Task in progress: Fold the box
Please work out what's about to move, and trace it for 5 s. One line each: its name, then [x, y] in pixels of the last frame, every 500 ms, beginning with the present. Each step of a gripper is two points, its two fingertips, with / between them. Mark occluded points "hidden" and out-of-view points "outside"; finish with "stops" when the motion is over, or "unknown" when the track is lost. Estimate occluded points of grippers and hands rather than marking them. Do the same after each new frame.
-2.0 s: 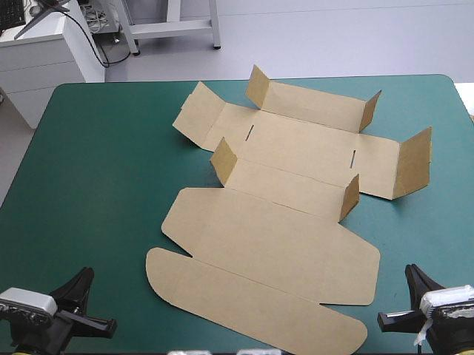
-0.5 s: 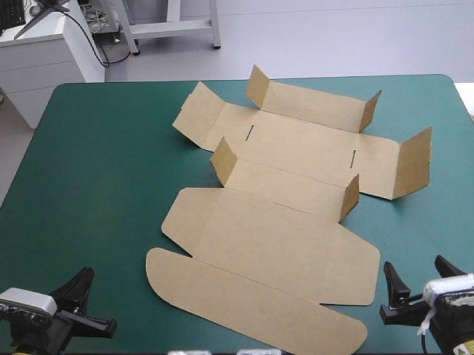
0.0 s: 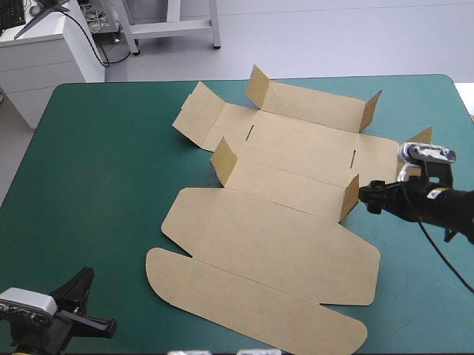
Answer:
brown cardboard box: [287, 211] [287, 211] [278, 211] [263, 215] [258, 222] [253, 228] [248, 234] stops
left gripper: [85, 268]/[91, 268] [85, 268]/[91, 268] [85, 268]/[91, 268] [85, 268]/[91, 268] [85, 268]/[91, 268] [85, 268]/[91, 268] [85, 268]/[91, 268] [85, 268]/[91, 268] [83, 267]/[93, 269] [76, 266]/[100, 271] [68, 258]/[102, 264]
right gripper: [371, 183]/[397, 183] [351, 187]/[370, 190] [341, 185]/[349, 186] [325, 176]/[329, 176] [301, 167]/[304, 165] [281, 162]/[283, 159] [269, 162]/[269, 158] [256, 169]/[256, 155] [245, 170]/[246, 147] [244, 150]/[249, 131] [259, 135]/[269, 119]

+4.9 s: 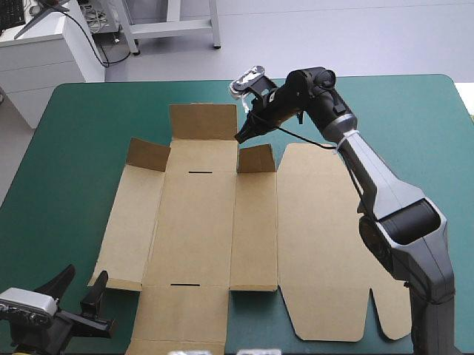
brown cardboard box: [249, 236] [249, 236] [249, 236] [249, 236] [249, 236] [252, 236] [251, 234] [240, 227] [239, 228] [252, 234] [267, 239]
left gripper: [71, 266]/[104, 271] [62, 233]/[97, 240] [118, 195]/[115, 218] [117, 220]/[102, 232] [125, 239]/[109, 247] [141, 238]/[124, 243] [138, 239]/[133, 241] [131, 199]/[127, 198] [149, 153]/[146, 150] [176, 138]/[174, 134] [205, 147]/[204, 142]
right gripper: [247, 135]/[256, 119] [301, 136]/[314, 123] [343, 173]/[357, 162] [357, 203]/[363, 197] [363, 215]/[366, 211] [365, 213]/[368, 209] [366, 212]/[369, 208] [366, 212]/[369, 208] [366, 213]/[369, 209] [366, 214]/[369, 210] [379, 210]/[382, 208]

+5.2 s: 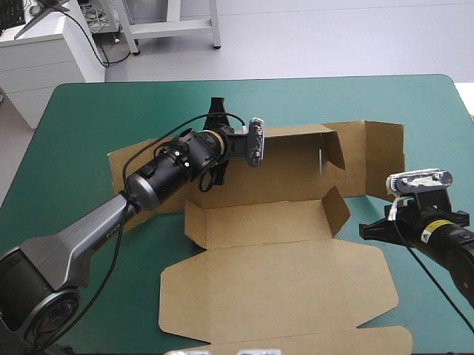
brown cardboard box: [273, 241] [274, 243] [275, 245] [276, 247] [276, 249] [274, 250] [272, 250] [271, 250] [269, 251] stops
left gripper: [216, 151]/[215, 146] [218, 159]/[217, 153] [219, 166]/[219, 161] [221, 174]/[221, 169] [224, 181]/[223, 176] stops
right gripper: [385, 209]/[390, 206] [387, 206]/[391, 204] [389, 204]/[393, 202] [390, 201]/[395, 199] [389, 139]/[393, 136] [382, 129]/[385, 126] [372, 149]/[375, 146] [370, 172]/[372, 169] [354, 200]/[355, 196] [336, 214]/[336, 210] [322, 221]/[323, 216]

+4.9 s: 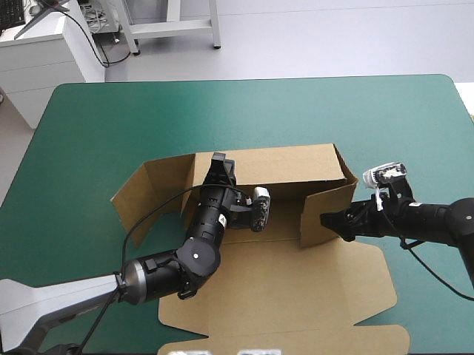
brown cardboard box: [270, 251] [251, 254] stops
right gripper: [321, 221]/[321, 216] [329, 219]/[330, 214] [328, 224]/[329, 219] [343, 234]/[345, 230] [352, 233]/[353, 229] [362, 208]/[363, 203] [378, 149]/[381, 145] [350, 170]/[353, 167] [346, 204]/[347, 200] [329, 225]/[330, 220] [320, 228]/[321, 223]

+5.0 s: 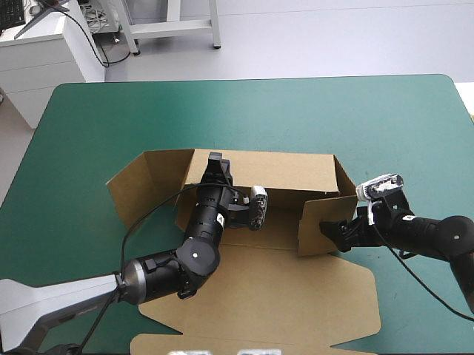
brown cardboard box: [247, 254] [247, 254] [246, 255] [247, 252] [250, 245] [261, 241] [265, 238] [265, 238] [264, 239] [268, 239] [274, 239]
left gripper: [218, 182]/[218, 177] [218, 182]/[218, 177] [222, 185]/[222, 170] [231, 190]/[231, 160] [238, 194]/[238, 162] [237, 194]/[239, 175] [227, 193]/[227, 188] [161, 146]/[161, 141] [94, 146]/[93, 141] [82, 148]/[82, 143] [82, 149]/[81, 144]
right gripper: [320, 228]/[321, 223] [310, 222]/[311, 217] [314, 217]/[317, 213] [324, 201]/[328, 199] [321, 175]/[325, 172] [323, 162]/[328, 160] [331, 160]/[335, 158] [331, 160]/[335, 158] [329, 164]/[334, 162] [323, 157]/[336, 155] [316, 148]/[339, 145]

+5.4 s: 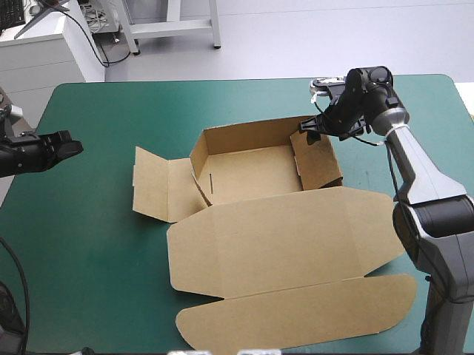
brown cardboard box: [278, 240] [278, 240] [278, 240] [278, 240] [277, 239] [283, 218] [269, 195] [251, 191] [260, 182] [269, 181] [277, 182]
left gripper: [81, 149]/[81, 145] [81, 149]/[81, 145] [81, 149]/[81, 145] [81, 149]/[81, 145] [81, 149]/[81, 145] [79, 148]/[78, 144] [86, 153]/[85, 149] [108, 153]/[107, 149] [149, 138]/[148, 133] [170, 132]/[169, 127] [187, 128]/[186, 123]
right gripper: [311, 141]/[341, 138] [320, 135]/[350, 130] [328, 130]/[359, 123] [313, 152]/[348, 146] [316, 158]/[333, 155] [337, 130]/[342, 128] [353, 118]/[358, 117] [346, 112]/[351, 111] [336, 109]/[341, 107] [337, 108]/[342, 107] [340, 109]/[345, 107]

